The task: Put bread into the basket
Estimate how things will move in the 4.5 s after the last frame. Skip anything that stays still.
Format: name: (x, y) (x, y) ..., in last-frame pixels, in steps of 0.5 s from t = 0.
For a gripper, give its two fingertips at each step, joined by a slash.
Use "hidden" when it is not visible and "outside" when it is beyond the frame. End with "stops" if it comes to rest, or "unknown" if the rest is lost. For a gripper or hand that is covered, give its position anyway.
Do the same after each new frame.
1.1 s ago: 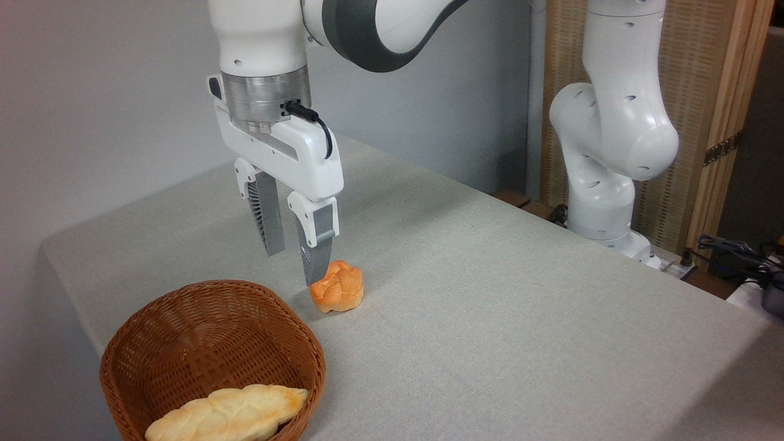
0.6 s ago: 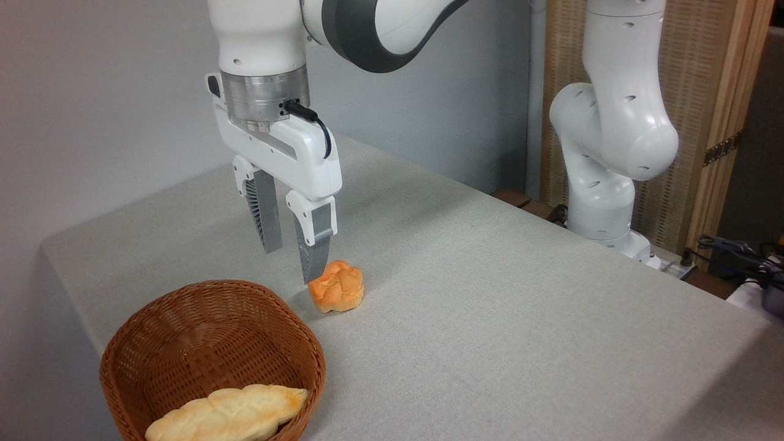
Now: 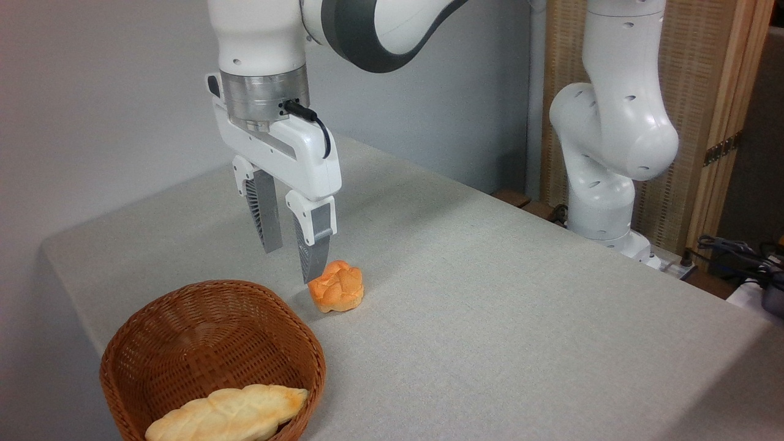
round orange bread roll: (336, 287) (336, 287) (336, 287) (336, 287) (335, 286) (314, 281) (289, 277) (264, 272) (223, 301) (187, 332)
robot gripper: (273, 250)/(314, 281) (292, 259)/(332, 289) (311, 268)/(350, 298) (323, 273)/(353, 298) (330, 280)/(354, 301) (310, 276)/(332, 295) (283, 268)/(305, 287) (256, 260)/(277, 280) (226, 271)/(252, 298) (201, 283)/(233, 317)

